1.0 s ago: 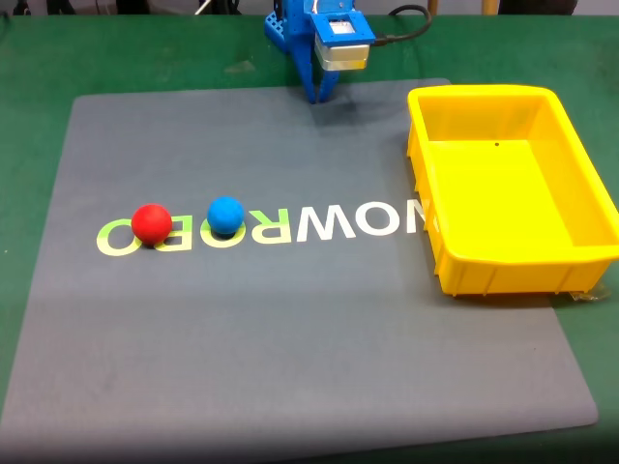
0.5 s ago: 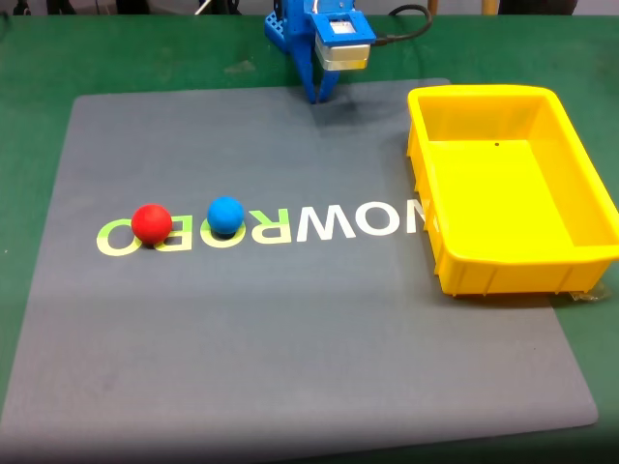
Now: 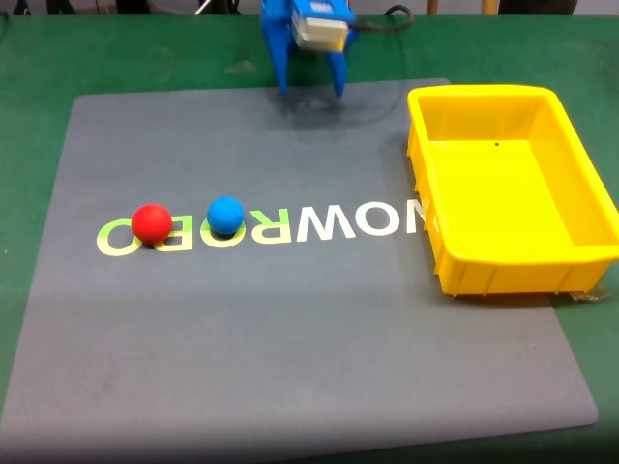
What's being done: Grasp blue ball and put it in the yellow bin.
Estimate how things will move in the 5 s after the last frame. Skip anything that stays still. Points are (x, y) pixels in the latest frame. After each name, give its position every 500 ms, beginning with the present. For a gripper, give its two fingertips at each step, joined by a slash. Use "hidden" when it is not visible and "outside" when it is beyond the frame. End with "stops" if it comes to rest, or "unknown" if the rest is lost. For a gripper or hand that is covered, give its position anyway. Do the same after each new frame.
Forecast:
blue ball: (225, 216) (225, 216) (225, 216) (225, 216) (225, 216) (225, 216) (225, 216) (274, 180) (355, 120) (423, 99) (469, 135)
blue gripper: (284, 95)/(339, 97) (248, 88)/(314, 94) (204, 137)/(274, 144) (190, 178)/(258, 185) (188, 206)/(254, 213) (194, 223)/(257, 229) (204, 231)/(248, 238) (259, 198)/(294, 202) (340, 141)/(381, 140) (406, 103)/(452, 96) (449, 93)/(500, 79)

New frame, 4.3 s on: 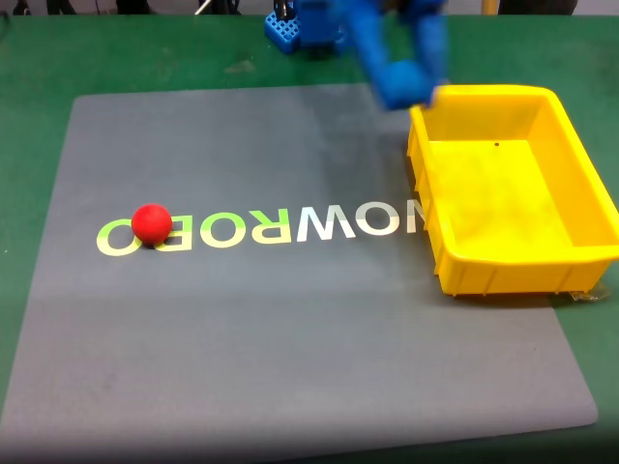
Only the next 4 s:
blue ball: (404, 84) (451, 121) (497, 157) (544, 193) (536, 189) (529, 186) stops
blue gripper: (389, 107)/(433, 102) (432, 97)/(481, 86) (475, 87)/(528, 70) (517, 76)/(575, 53) (409, 93)/(442, 81) (300, 109)/(308, 109) (297, 103)/(306, 103) stops

